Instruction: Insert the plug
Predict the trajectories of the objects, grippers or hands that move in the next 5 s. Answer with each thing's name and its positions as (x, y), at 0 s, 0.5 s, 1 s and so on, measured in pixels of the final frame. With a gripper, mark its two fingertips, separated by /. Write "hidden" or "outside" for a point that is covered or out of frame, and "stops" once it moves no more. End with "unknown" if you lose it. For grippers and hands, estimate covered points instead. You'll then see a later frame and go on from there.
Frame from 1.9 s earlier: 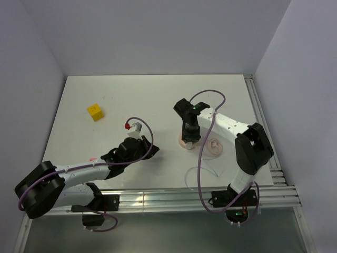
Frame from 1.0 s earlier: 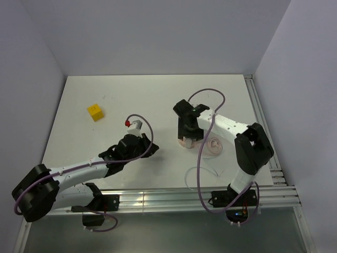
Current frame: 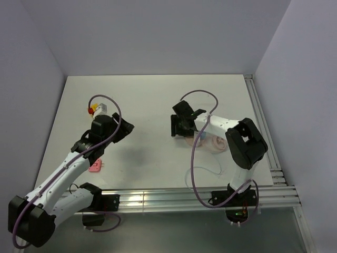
yellow cube socket: (95, 112) (95, 112) hidden (95, 112) (96, 112) (96, 113) (99, 114) (102, 117) (102, 125) (99, 130) (98, 130)
round pink power strip: (195, 139) (212, 134) stops
white charger: (197, 139) (210, 133) (212, 131) hidden hidden hidden (220, 122) stops
blue charger: (202, 135) (218, 132) (221, 130) hidden hidden hidden hidden hidden hidden hidden hidden
coiled pink cord: (218, 144) (227, 145) (229, 145) (231, 145) (231, 145) (231, 145) (231, 145) (231, 145) hidden hidden hidden
robot's left gripper: (124, 132)/(132, 126) (121, 132)/(130, 125) (108, 121)/(116, 111) (83, 122)/(93, 108) (82, 114)/(95, 102) (91, 118)/(103, 108) (93, 116)/(102, 109) (101, 119)/(110, 112) (96, 131)/(105, 123) (89, 136)/(102, 124) (91, 162)/(100, 145)
robot's right gripper: (173, 136)/(184, 136) (190, 128)/(201, 131) (189, 124)/(199, 128) (153, 131)/(165, 131) (149, 132)/(161, 133) (148, 135)/(158, 135) (146, 136)/(157, 135) (144, 138)/(154, 137) (140, 140)/(151, 138) stops

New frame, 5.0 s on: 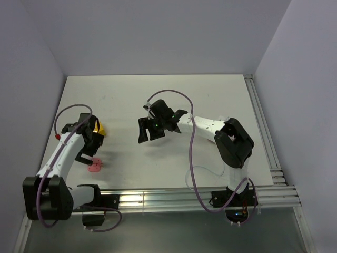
pink square plug: (95, 165) (95, 165) (95, 165) (95, 165) (99, 142) (111, 128) (125, 120) stops
robot's left gripper: (91, 163)/(99, 146) (93, 167)/(96, 150) (93, 174)/(95, 156) (94, 172)/(96, 160) (93, 150)/(97, 138) (124, 127)/(133, 125) (127, 123)/(136, 120) (126, 121)/(129, 110) (126, 122)/(127, 111) (128, 123)/(129, 111) (128, 124)/(129, 112)
robot's right gripper: (139, 142)/(150, 140) (139, 143)/(150, 140) (139, 143)/(149, 140) (139, 143)/(149, 140) (139, 142)/(150, 139) (139, 132)/(148, 130) (151, 120)/(159, 119) (140, 126)/(149, 119) (131, 124)/(138, 119) (128, 120)/(133, 115) (127, 118)/(130, 116)

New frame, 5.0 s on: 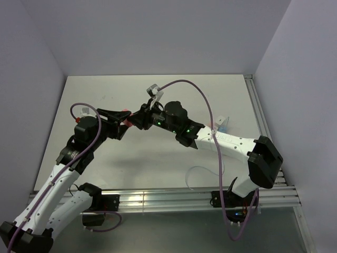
pink square plug: (127, 118) (127, 120) (142, 120) (154, 124) (154, 133) (154, 135) (153, 137) (149, 138) (146, 138) stops
robot's left gripper: (128, 124)/(129, 112) (128, 126)/(131, 110) (124, 118)/(130, 112) (136, 116)/(142, 120) (142, 125)/(145, 132) (145, 129)/(147, 138) (145, 129)/(147, 137) (150, 133)/(150, 140) (154, 136)/(154, 140) (154, 135)/(154, 138) (152, 130)/(152, 131)
robot's right gripper: (127, 118)/(130, 116) (129, 118)/(131, 116) (150, 116)/(152, 115) (156, 126)/(157, 125) (159, 130)/(159, 128) (157, 130)/(158, 129) (158, 133)/(158, 132) (151, 134)/(151, 133) (149, 134)/(149, 132) (148, 133)/(149, 132) (149, 126)/(152, 122)

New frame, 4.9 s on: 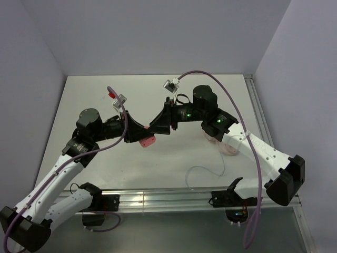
pink square plug: (146, 137) (144, 132) (144, 131) (143, 131) (143, 130) (140, 127) (138, 125) (132, 123) (114, 122) (98, 122) (94, 124)
robot's left gripper: (152, 132)/(153, 133) (148, 128)/(150, 128) (150, 124)/(150, 125) (149, 124)/(150, 125) (150, 125)/(150, 125) (145, 122)/(147, 125) (143, 119)/(144, 120) (142, 117)/(143, 117) (121, 107)/(124, 106) (95, 118)/(98, 116) (92, 123)/(95, 122)
robot's right gripper: (147, 129)/(150, 124) (159, 123)/(164, 122) (155, 134)/(156, 132) (152, 134)/(152, 132) (148, 134)/(148, 134) (144, 131)/(144, 130) (140, 130)/(140, 129) (138, 129)/(139, 128) (146, 124)/(154, 122) (132, 114)/(140, 122) (112, 107)/(121, 119)

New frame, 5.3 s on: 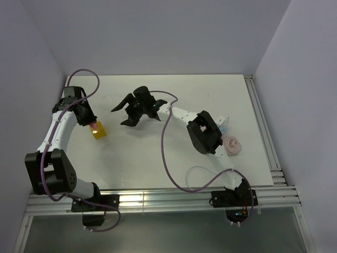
robot's right gripper: (112, 112)/(121, 123) (113, 116)/(123, 119) (110, 139)/(120, 131) (110, 132)/(120, 124) (111, 130)/(121, 123) (111, 130)/(121, 124) (111, 130)/(121, 124) (111, 130)/(120, 124) (111, 133)/(121, 127) (112, 131)/(122, 125) (112, 130)/(122, 125)

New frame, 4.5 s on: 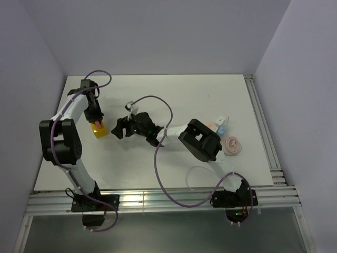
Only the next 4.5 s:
robot's left gripper: (97, 124)/(100, 123) (97, 124)/(100, 123) (96, 124)/(103, 121) (96, 128)/(103, 125) (97, 127)/(100, 125) (96, 126)/(99, 125) (96, 124)/(99, 122) (95, 122)/(99, 120) (86, 125)/(103, 119) (91, 120)/(108, 113)
robot's right gripper: (112, 131)/(122, 125) (112, 130)/(122, 125) (112, 130)/(122, 125) (112, 130)/(121, 125) (111, 130)/(121, 125) (111, 130)/(121, 125) (111, 130)/(120, 125) (111, 130)/(120, 125) (111, 130)/(121, 125) (117, 131)/(129, 126)

